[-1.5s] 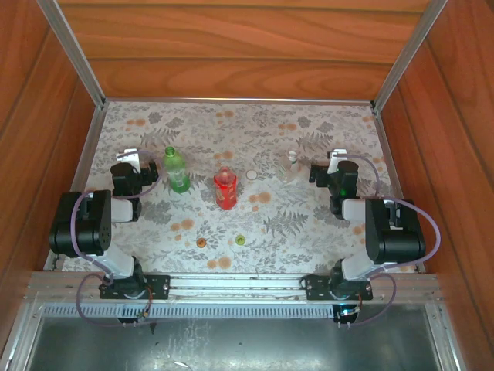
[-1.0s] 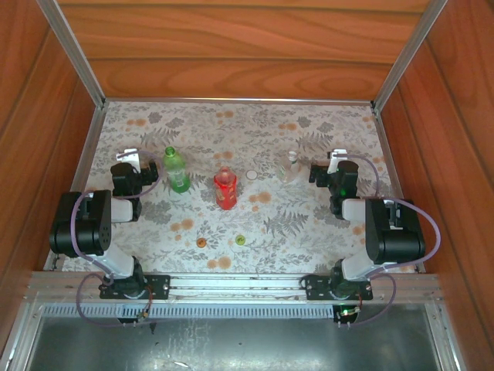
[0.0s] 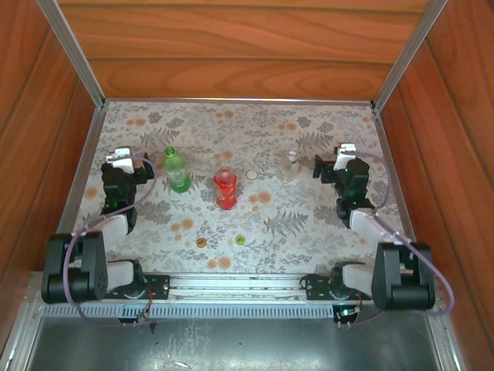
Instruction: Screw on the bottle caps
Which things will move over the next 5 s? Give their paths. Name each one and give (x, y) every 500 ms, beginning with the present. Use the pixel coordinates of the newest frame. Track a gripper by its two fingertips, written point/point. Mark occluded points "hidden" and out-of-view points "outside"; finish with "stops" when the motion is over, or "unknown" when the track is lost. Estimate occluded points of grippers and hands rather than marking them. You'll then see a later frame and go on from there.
orange bottle cap: (201, 243) (201, 243) (201, 243) (201, 243) (201, 243) (202, 243) (224, 234) (262, 214) hidden hidden hidden
robot's left gripper: (117, 156)/(146, 154) (115, 152)/(148, 151) (128, 155)/(161, 157) (129, 156)/(162, 158) (130, 157)/(162, 159) (132, 157)/(164, 160) (137, 156)/(169, 161) (154, 155)/(184, 167) (181, 165)/(206, 185) (201, 180)/(220, 201) (212, 181)/(231, 201)
robot's right gripper: (316, 156)/(343, 156) (274, 176)/(298, 161) (226, 242)/(229, 219) (205, 249)/(205, 232) (202, 249)/(201, 237) (201, 248)/(200, 240) (224, 237)/(225, 229) (268, 209)/(275, 206) (274, 209)/(294, 205) (269, 202)/(295, 196) (269, 199)/(293, 194)

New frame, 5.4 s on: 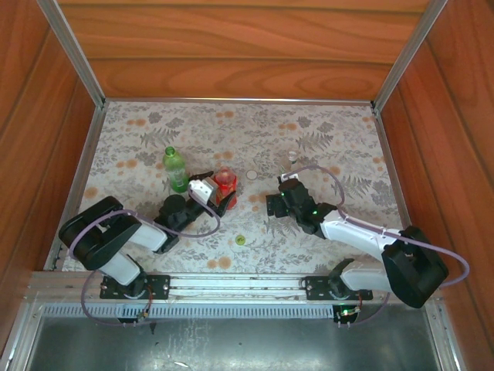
red label bottle: (225, 187) (226, 187) (228, 189) (234, 197) stops
robot's left gripper: (215, 173)/(235, 192) (223, 175)/(238, 189) (227, 177)/(238, 188) (236, 185)/(243, 198) stops
robot's right gripper: (268, 198)/(293, 195) (268, 197)/(293, 193) (270, 198)/(296, 194) (274, 200)/(300, 197) (273, 204)/(299, 200) (273, 203)/(299, 200) (276, 206)/(295, 205) (279, 206)/(290, 205) (280, 205)/(287, 205) (278, 200)/(286, 199) (265, 185)/(274, 183)

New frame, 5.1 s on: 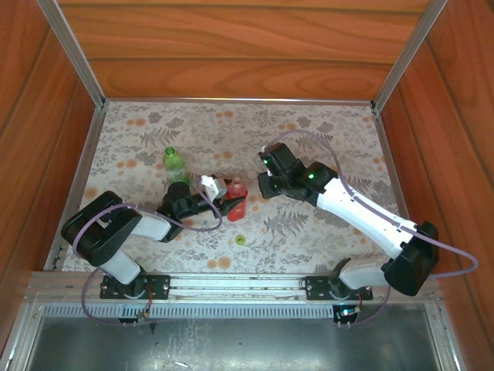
robot's right gripper: (261, 183)/(271, 180) (239, 178)/(249, 174) (233, 180)/(241, 176) (228, 182)/(236, 176) (229, 183)/(237, 177) (226, 184)/(242, 174) (235, 177)/(243, 173) (234, 176)/(239, 174) (239, 191)/(242, 189) (239, 177)/(244, 175) (238, 181)/(241, 180)

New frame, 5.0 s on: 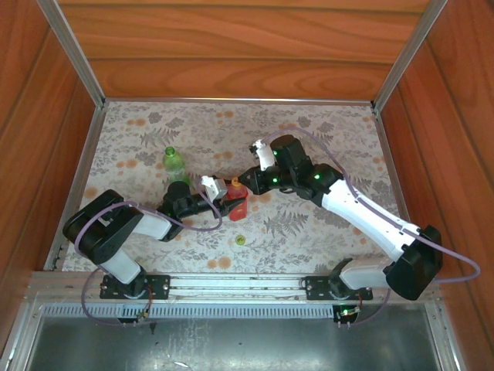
robot's right gripper: (238, 181)/(241, 180) (246, 198)/(258, 187) (252, 211)/(251, 195) (243, 204)/(241, 190) (241, 203)/(239, 192) (239, 196)/(241, 187) (236, 191)/(244, 187) (242, 193)/(253, 178) (248, 203)/(246, 185) (250, 199)/(247, 187) (247, 198)/(245, 188)

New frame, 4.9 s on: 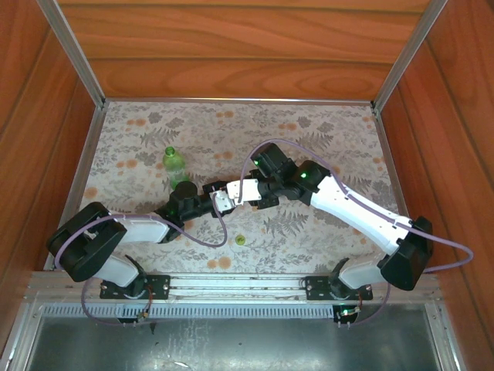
robot's right gripper: (247, 199)/(245, 187) (245, 195)/(245, 186) (242, 191)/(249, 187) (249, 198)/(254, 180) (247, 200)/(245, 186) (246, 199)/(245, 190) (242, 193)/(249, 189) (250, 204)/(253, 186) (248, 200)/(246, 188) (246, 197)/(249, 188) (242, 195)/(250, 191)

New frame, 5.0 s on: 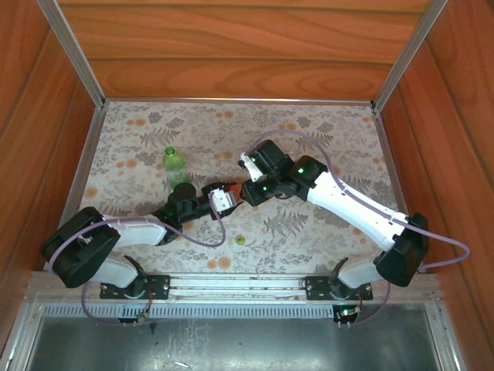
robot's right gripper: (242, 195)/(250, 191) (249, 200)/(249, 182) (247, 198)/(245, 188) (243, 194)/(248, 187) (246, 195)/(255, 186) (249, 199)/(246, 183) (248, 199)/(246, 190) (244, 195)/(249, 188) (243, 195)/(254, 185) (248, 198)/(247, 179) (248, 200)/(245, 186)

